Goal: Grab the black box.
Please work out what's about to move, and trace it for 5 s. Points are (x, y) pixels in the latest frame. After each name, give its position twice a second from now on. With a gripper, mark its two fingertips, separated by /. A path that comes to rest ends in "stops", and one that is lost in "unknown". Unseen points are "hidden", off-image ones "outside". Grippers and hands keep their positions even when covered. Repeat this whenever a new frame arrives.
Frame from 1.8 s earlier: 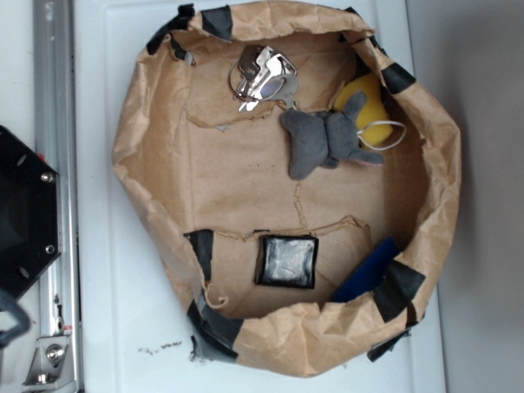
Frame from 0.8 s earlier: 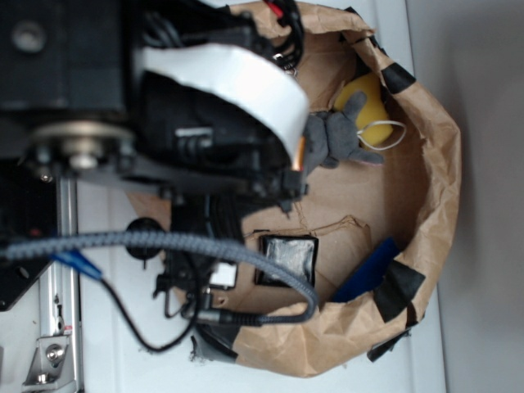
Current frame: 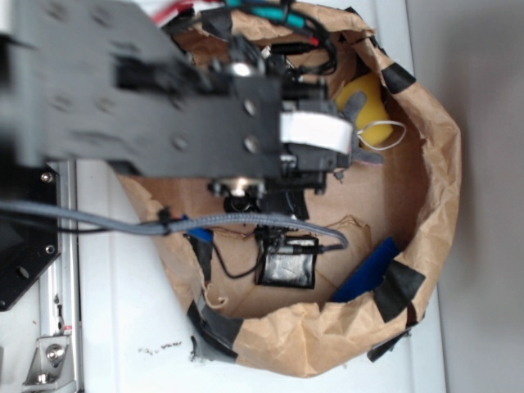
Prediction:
black box: (287, 261) hidden hidden hidden hidden hidden hidden hidden (255, 209) hidden hidden
black robot gripper: (277, 102)/(270, 209) (277, 156)/(265, 255) (282, 196)/(267, 288) (295, 215)/(278, 300) (289, 225)/(272, 297) (266, 219)/(255, 281) (276, 176)/(264, 244) (274, 124)/(263, 201) (248, 113)/(239, 207) (245, 127)/(237, 225) (253, 151)/(244, 244)

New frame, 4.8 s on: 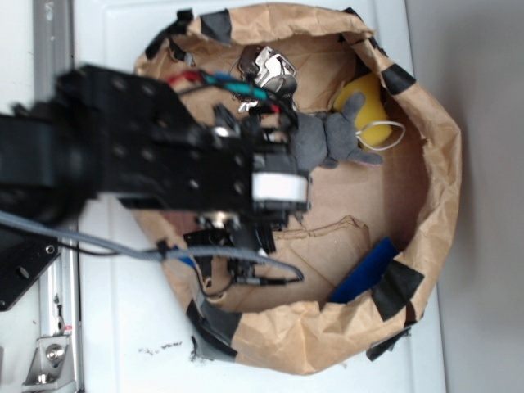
black robot gripper: (249, 143)/(241, 237) (259, 160)/(249, 250) (262, 160)/(251, 254) (265, 160)/(253, 257) (266, 145)/(255, 248) (266, 131)/(257, 237) (272, 133)/(263, 235) (276, 131)/(267, 226) (261, 140)/(253, 226) (259, 143)/(252, 222) (251, 143)/(243, 225)

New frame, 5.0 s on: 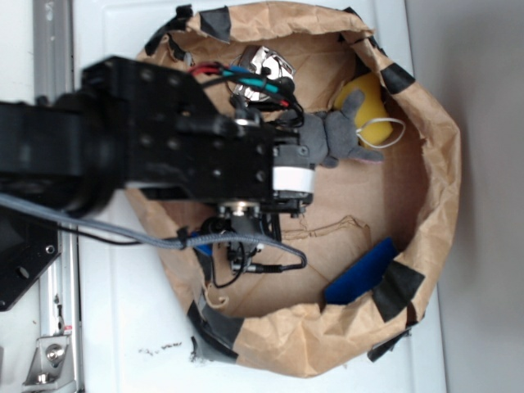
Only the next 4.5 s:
black robot gripper: (251, 143)/(243, 225) (259, 136)/(251, 218) (258, 131)/(250, 213) (245, 120)/(230, 211) (248, 126)/(229, 212) (250, 132)/(227, 213) (252, 135)/(227, 213) (250, 145)/(232, 208) (249, 147)/(239, 217) (254, 139)/(250, 213)

